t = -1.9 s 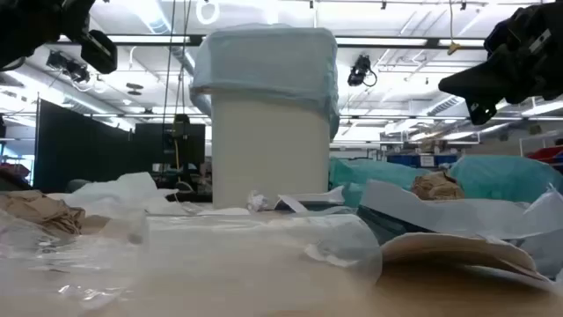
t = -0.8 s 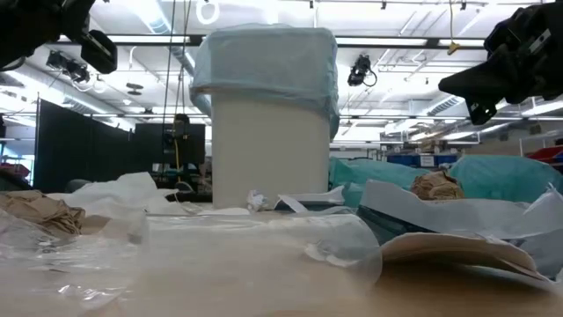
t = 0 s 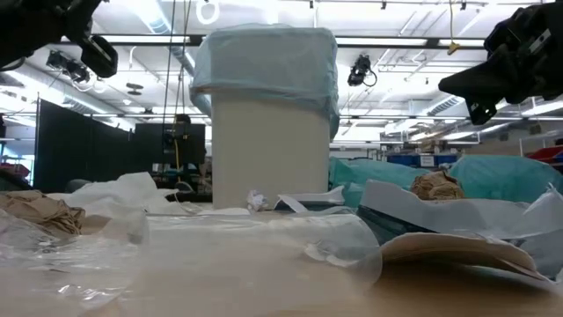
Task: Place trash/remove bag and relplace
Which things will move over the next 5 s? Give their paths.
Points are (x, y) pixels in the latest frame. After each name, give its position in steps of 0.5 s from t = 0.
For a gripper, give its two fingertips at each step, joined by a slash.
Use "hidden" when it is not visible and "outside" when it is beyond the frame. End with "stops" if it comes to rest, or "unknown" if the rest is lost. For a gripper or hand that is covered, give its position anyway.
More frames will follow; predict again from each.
small white tissue: (134, 195) (134, 195) (134, 195) (134, 195) (134, 195) (134, 195) (134, 195) (134, 195) hidden (183, 95) (235, 5)
robot's left gripper: outside outside outside (131, 61)/(125, 50) (140, 89)/(137, 79) (117, 129)/(114, 125) (113, 162)/(112, 160) (117, 186)/(116, 187) (109, 213)/(109, 213) (191, 89)/(191, 88) outside
robot's right gripper: (440, 73)/(440, 73) (434, 39)/(434, 40) outside (442, 29)/(437, 41) outside (434, 38)/(429, 55) (431, 54)/(424, 77) (430, 55)/(424, 76) (428, 55)/(423, 74) (424, 60)/(421, 73) (422, 63)/(420, 75)

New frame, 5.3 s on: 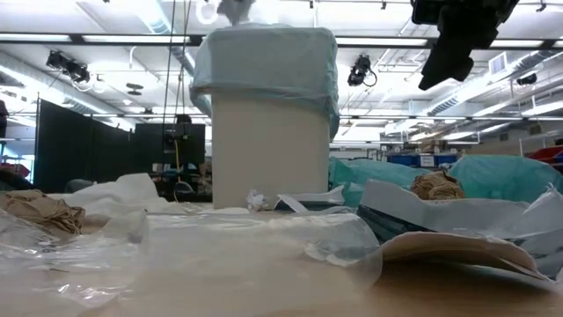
small white tissue: (235, 8) (259, 17) hidden hidden hidden hidden hidden hidden hidden hidden hidden
large white paper sheet: (121, 197) (121, 197) (121, 197) (121, 197) (121, 199) (120, 202) (120, 204) (121, 205) (123, 206) (123, 207) (157, 193)
robot's left gripper: (241, 3)/(242, 3) (255, 24)/(257, 20) outside outside (134, 89)/(133, 77) (117, 173)/(118, 166) (124, 216)/(129, 211) (181, 150)/(181, 149) (147, 163)/(149, 160) (140, 201)/(146, 193) (154, 209)/(154, 208)

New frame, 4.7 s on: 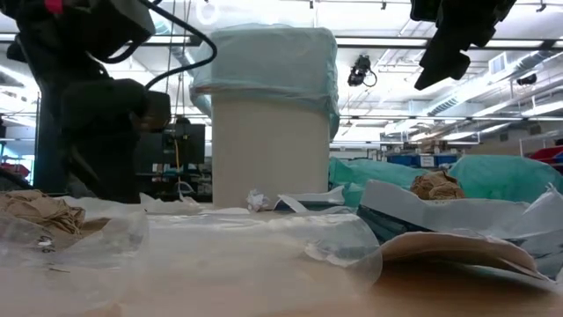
large white paper sheet: (123, 207) (180, 183) hidden hidden hidden (267, 21) hidden (267, 26) (281, 24) (290, 25) (292, 26)
robot's left gripper: (130, 221)/(136, 215) (203, 156)/(203, 155) outside outside (263, 27)/(265, 23) (260, 23)/(263, 15) (261, 28)/(263, 25) (261, 16)/(264, 14) (272, 13)/(275, 11) (282, 16)/(285, 13) (281, 16)/(285, 12)
robot's right gripper: (418, 52)/(413, 73) (413, 59)/(411, 74) (413, 59)/(411, 73) (408, 59)/(407, 72) (398, 50)/(397, 64) (398, 45)/(397, 63) (399, 43)/(398, 63) (396, 38)/(394, 59) outside/(353, 5) outside outside

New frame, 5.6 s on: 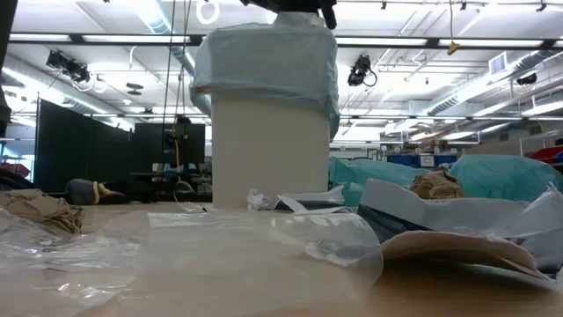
crumpled clear and white wrapper: (246, 203) (246, 203) (246, 203) (246, 203) (246, 203) (246, 203) (246, 203) (248, 201) (254, 196) (259, 190) (286, 146)
robot's left gripper: (285, 12)/(289, 8) (285, 11)/(288, 6) outside (204, 6)/outside (221, 75)/(225, 61) (244, 141)/(248, 137) (256, 184)/(258, 189) (260, 176)/(265, 182) (259, 202)/(265, 208) (258, 224)/(258, 224) (317, 137)/(318, 136)
robot's right gripper: outside (288, 33)/(288, 33) outside (404, 12)/(404, 12) (436, 16)/(436, 16) (472, 39)/(472, 39) (468, 40)/(468, 40) (469, 38)/(469, 38) (467, 28)/(467, 29) (462, 20)/(462, 20) (458, 25)/(458, 25)

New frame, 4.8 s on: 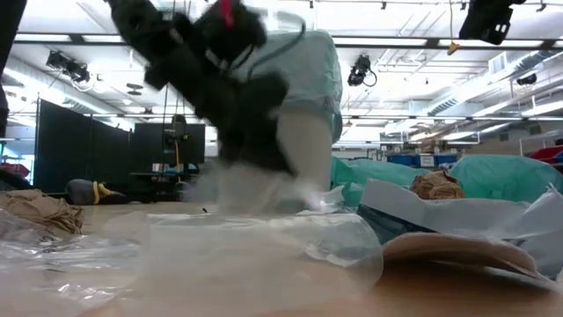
crumpled clear and white wrapper: (262, 187) (297, 125) hidden hidden hidden hidden hidden hidden hidden hidden hidden
robot's left gripper: (295, 175)/(295, 175) (352, 55)/(352, 54) outside (303, 42)/(303, 40) (294, 23)/(293, 13) outside outside outside stops
robot's right gripper: (460, 22)/(460, 22) (453, 29)/(453, 29) (434, 33)/(434, 33) (419, 33)/(419, 33) (391, 21)/(391, 31) (386, 89)/(384, 98) (406, 155)/(409, 160) (404, 177)/(408, 181) (397, 174)/(401, 179) (402, 184)/(406, 188) (403, 183)/(403, 183)

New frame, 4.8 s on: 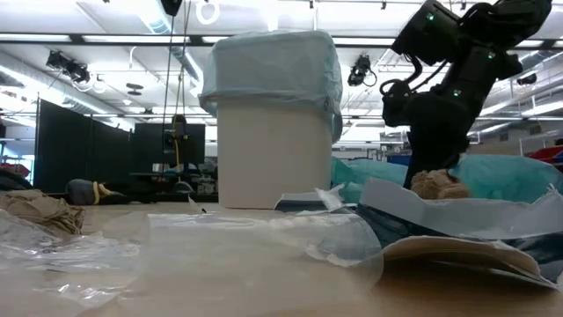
crumpled brown paper ball: (440, 190) (440, 190) (436, 190) (436, 190) (436, 190) (436, 190) (436, 190) (436, 190) (434, 174) (429, 146) (361, 0)
robot's left gripper: outside outside outside outside outside outside (206, 3)/outside stops
robot's right gripper: (401, 183)/(402, 185) (366, 140)/(366, 140) outside outside (292, 4)/(295, 9) outside/(364, 2) (400, 97)/(404, 118) (415, 157)/(426, 175) (409, 196)/(419, 206) (393, 151)/(393, 151) outside

